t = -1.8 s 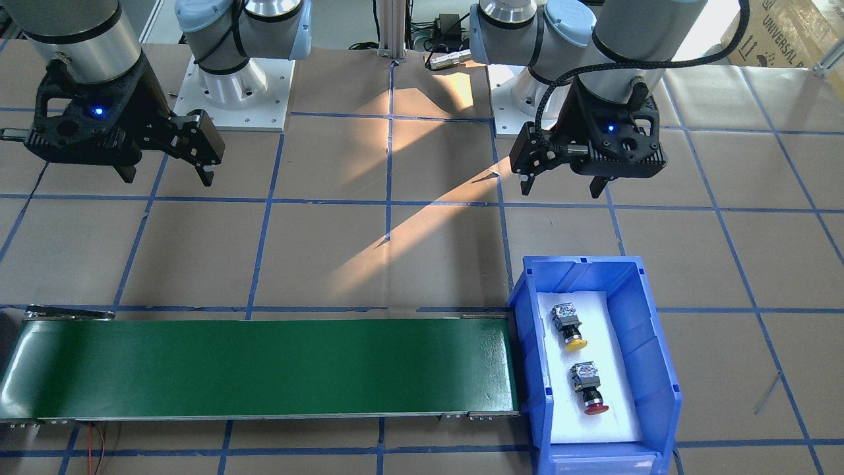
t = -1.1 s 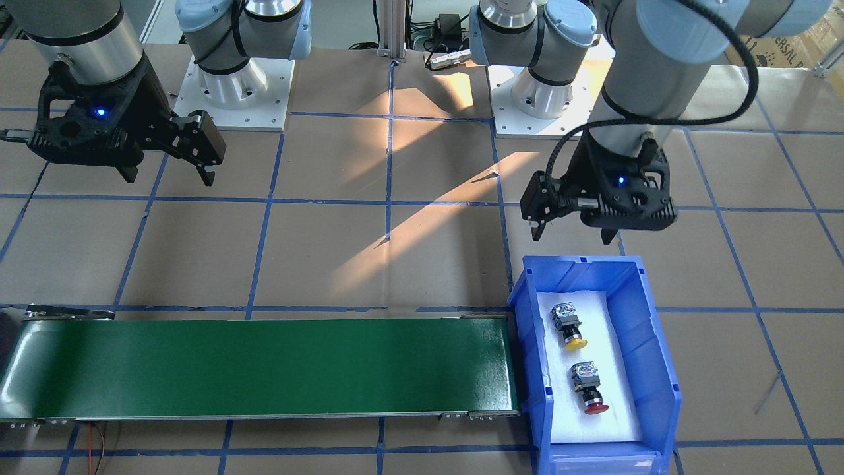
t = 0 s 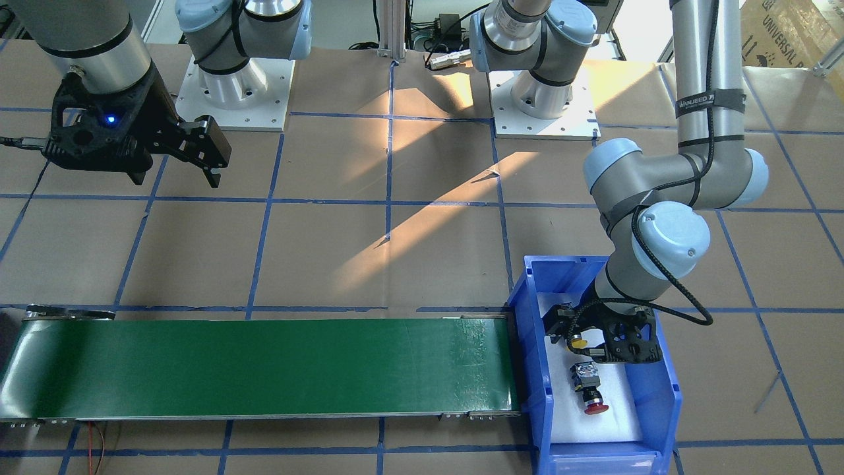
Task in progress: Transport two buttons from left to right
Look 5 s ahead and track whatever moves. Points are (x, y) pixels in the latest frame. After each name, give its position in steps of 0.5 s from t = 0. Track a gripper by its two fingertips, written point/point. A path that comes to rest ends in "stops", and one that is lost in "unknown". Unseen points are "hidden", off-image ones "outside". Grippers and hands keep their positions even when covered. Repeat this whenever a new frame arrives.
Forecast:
yellow push button: (568, 326) (570, 327) (579, 320) (590, 313) (528, 341) (474, 362) (461, 360) (455, 359) (449, 358) (441, 358) (433, 358)
robot's left gripper: (602, 334)/(553, 335) (589, 331)/(548, 332) (585, 331)/(568, 332) (611, 318)/(591, 319) (527, 341)/(506, 341) (478, 376)/(458, 376) (472, 364)/(454, 365) (504, 351)/(451, 354) (602, 340)/(544, 346) (637, 356)/(584, 359) (615, 387)/(566, 391)

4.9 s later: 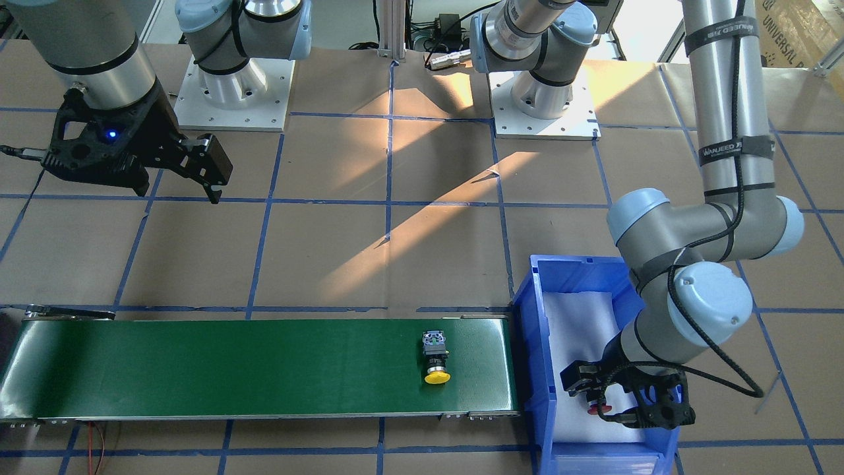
yellow push button: (435, 358) (427, 358) (419, 358) (412, 358) (404, 358) (397, 358) (390, 358) (382, 358) (374, 358) (366, 358) (358, 359)
red push button: (592, 388) (592, 388) (572, 382) (539, 371) (506, 361) (490, 356) (489, 355) (488, 355) (487, 355) (484, 356) (478, 356)
robot's left gripper: (621, 384)/(571, 387) (606, 386)/(562, 389) (603, 374)/(581, 376) (587, 321)/(563, 322) (501, 345)/(477, 344) (497, 344)/(474, 343) (500, 342)/(478, 339) (500, 345)/(477, 342) (499, 347)/(477, 343) (509, 347)/(469, 341) (548, 274)/(488, 264)

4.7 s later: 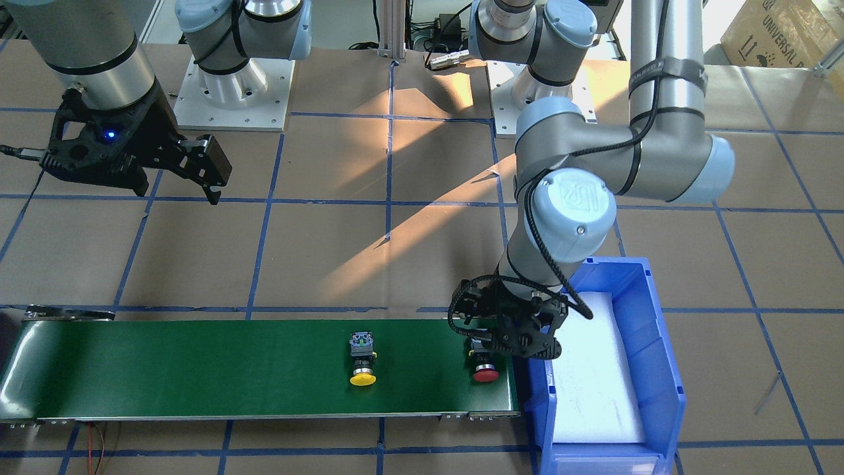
yellow push button: (363, 359) (355, 359) (347, 359) (339, 359) (331, 359) (322, 359) (315, 359) (307, 359) (299, 359) (292, 359) (284, 359)
red push button: (483, 356) (475, 356) (467, 356) (459, 356) (452, 356) (445, 356) (437, 356) (430, 356) (423, 356) (415, 356) (407, 356)
robot's left gripper: (525, 327)/(469, 318) (578, 222)/(516, 213) (593, 179)/(532, 172) (594, 176)/(533, 169) (594, 172)/(533, 166) (593, 171)/(533, 164) (594, 170)/(533, 164) (593, 170)/(532, 164) (595, 177)/(533, 170) stops

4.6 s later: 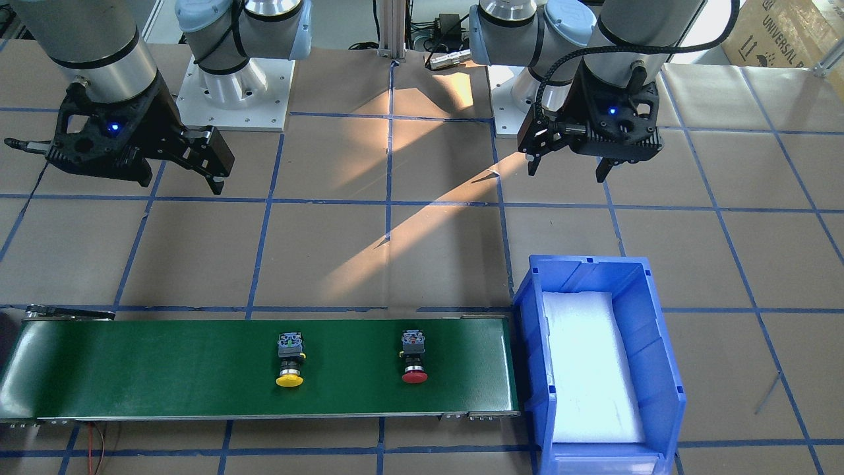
yellow push button: (290, 359) (282, 359) (274, 359) (266, 359) (257, 360) (249, 360) (241, 360) (233, 360) (224, 360) (215, 360) (206, 360)
red push button: (414, 356) (406, 356) (397, 356) (389, 356) (381, 357) (373, 358) (366, 358) (358, 358) (349, 358) (340, 358) (332, 358)
robot's right gripper: (218, 189)/(152, 182) (219, 191)/(153, 184) (218, 192)/(152, 185) (218, 193)/(152, 187) (217, 192)/(150, 191) (217, 193)/(150, 191) (216, 193)/(149, 191) (215, 192)/(148, 190) (210, 198)/(142, 196) (132, 238)/(64, 233) (117, 306)/(54, 303)

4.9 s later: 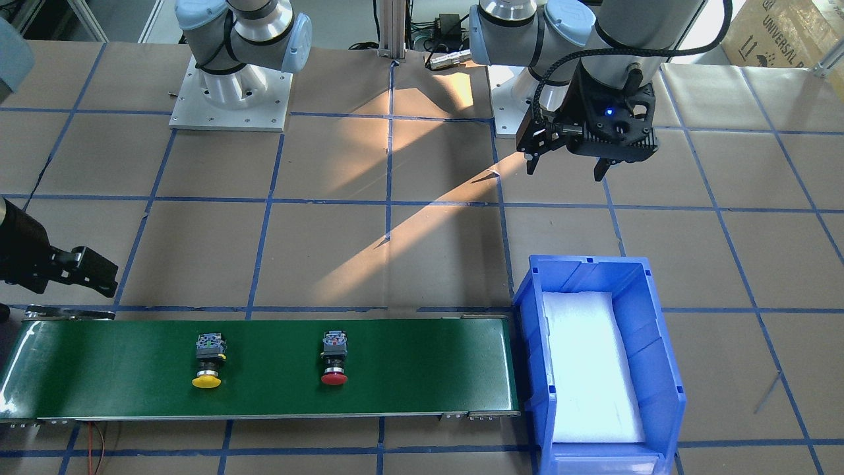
yellow push button: (208, 360) (200, 360) (192, 360) (184, 360) (175, 361) (167, 361) (158, 361) (142, 362) (126, 362) (111, 362) hidden
red push button: (334, 358) (325, 358) (317, 358) (309, 358) (300, 358) (292, 358) (283, 359) (275, 359) (267, 359) (259, 359) (250, 359)
robot's right gripper: (113, 291)/(48, 288) (134, 321)/(76, 319) (140, 333)/(81, 331) (134, 344)/(73, 343) (143, 344)/(82, 343) (155, 347)/(95, 348) (160, 348)/(101, 350) (169, 353)/(112, 354) (164, 355)/(125, 356) (127, 357)/(100, 359) (27, 337)/outside

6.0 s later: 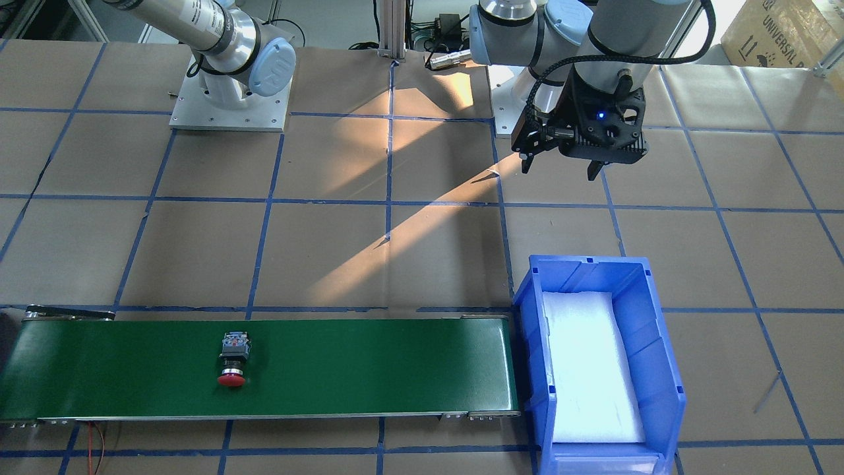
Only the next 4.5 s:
red push button: (233, 359) (226, 359) (218, 359) (209, 359) (201, 360) (193, 360) (185, 360) (177, 360) (169, 360) (164, 360)
robot's right gripper: outside outside outside outside outside outside (5, 332)/outside (133, 361)/(65, 363) (185, 358)/(126, 358) (192, 358)/(139, 357)

